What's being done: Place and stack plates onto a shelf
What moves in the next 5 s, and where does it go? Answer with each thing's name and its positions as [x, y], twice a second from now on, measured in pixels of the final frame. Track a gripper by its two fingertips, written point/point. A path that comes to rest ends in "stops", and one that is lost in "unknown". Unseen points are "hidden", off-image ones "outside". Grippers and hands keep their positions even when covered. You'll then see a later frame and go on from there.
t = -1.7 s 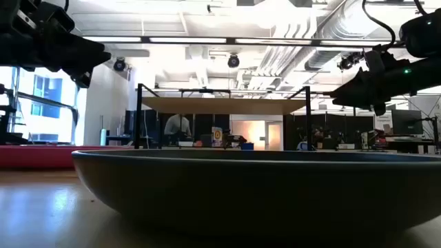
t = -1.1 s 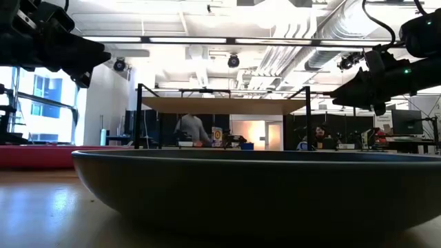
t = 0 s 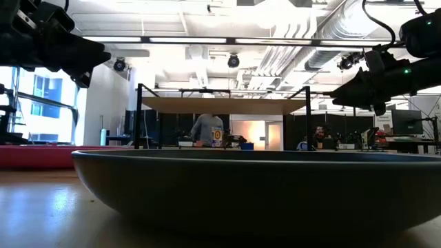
robot's left gripper: [110, 57]/[104, 51] [110, 57]/[105, 51] [116, 57]/[113, 51] [117, 51]/[114, 44] [116, 39]/[116, 31] [106, 10]/[105, 1] outside [98, 5]/[98, 0] [102, 8]/[102, 4] stops
robot's right gripper: [330, 96]/[333, 102] [330, 96]/[333, 102] [330, 96]/[333, 102] [330, 96]/[333, 102] [329, 88]/[331, 94] [331, 33]/[333, 38] [326, 58]/[329, 60] [335, 96]/[337, 97] [337, 121]/[339, 122] [338, 132]/[342, 133] [341, 151]/[345, 150]

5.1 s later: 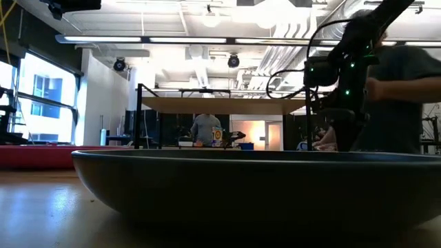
orange plate: hidden hidden hidden hidden hidden hidden hidden hidden hidden [373, 151] [349, 128]
robot's right gripper: [341, 154]/[345, 153] [340, 156]/[344, 154] [353, 147]/[356, 145] [347, 130]/[351, 131] [348, 126]/[348, 128] [338, 127]/[330, 127] [336, 153]/[327, 150] [336, 163]/[328, 161] [333, 162]/[333, 162] [339, 146]/[339, 146] [312, 105]/[312, 105]

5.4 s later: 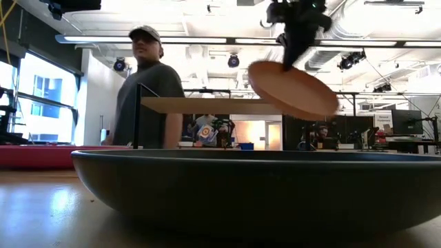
orange plate: [293, 90] [254, 63] [253, 82] [257, 92] stops
robot's right gripper: [282, 68]/[282, 68] [268, 50]/[268, 50] [275, 80]/[275, 80] [277, 89]/[277, 89] [277, 94]/[277, 94] [272, 92]/[272, 92] [272, 96]/[272, 96] stops

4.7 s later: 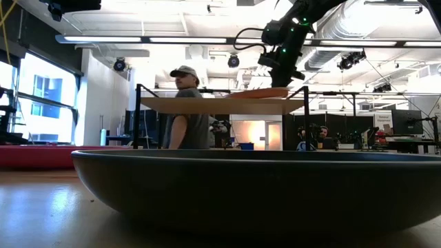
robot's right gripper: [273, 97]/[273, 97] [272, 96]/[272, 96] [272, 96]/[275, 97] [270, 76]/[273, 78] [274, 68]/[278, 71] [270, 67]/[276, 70] [281, 124]/[288, 126] [274, 147]/[282, 149] [274, 160]/[282, 162] [279, 164]/[280, 164] [272, 144]/[272, 144]

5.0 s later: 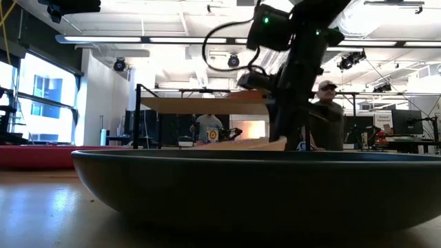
peach plate: [232, 149] [224, 118] [227, 67] [240, 57] [245, 64] [249, 70] [252, 75] [253, 80] [255, 85] [258, 88] [258, 92]
robot's right gripper: [272, 144]/[272, 144] [268, 116]/[268, 116] [266, 72]/[266, 72] [276, 65]/[276, 65] [287, 71]/[287, 71] [280, 79]/[280, 79] [280, 76]/[280, 76] [282, 79]/[282, 79] [281, 86]/[281, 86] [284, 88]/[284, 88] [284, 88]/[284, 88]

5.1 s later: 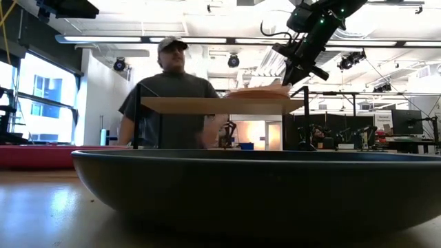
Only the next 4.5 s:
robot's left gripper: [97, 17]/[100, 14] [97, 17]/[100, 14] [110, 9]/[112, 5] [106, 51]/[107, 48] [77, 105]/[80, 104] [58, 129]/[62, 130] [56, 136]/[60, 138] [54, 142]/[57, 144] [52, 151]/[55, 154] [51, 153]/[51, 154]
robot's right gripper: [283, 88]/[284, 89] [280, 85]/[285, 87] [269, 55]/[273, 58] [270, 47]/[274, 51] [268, 41]/[272, 45] stops

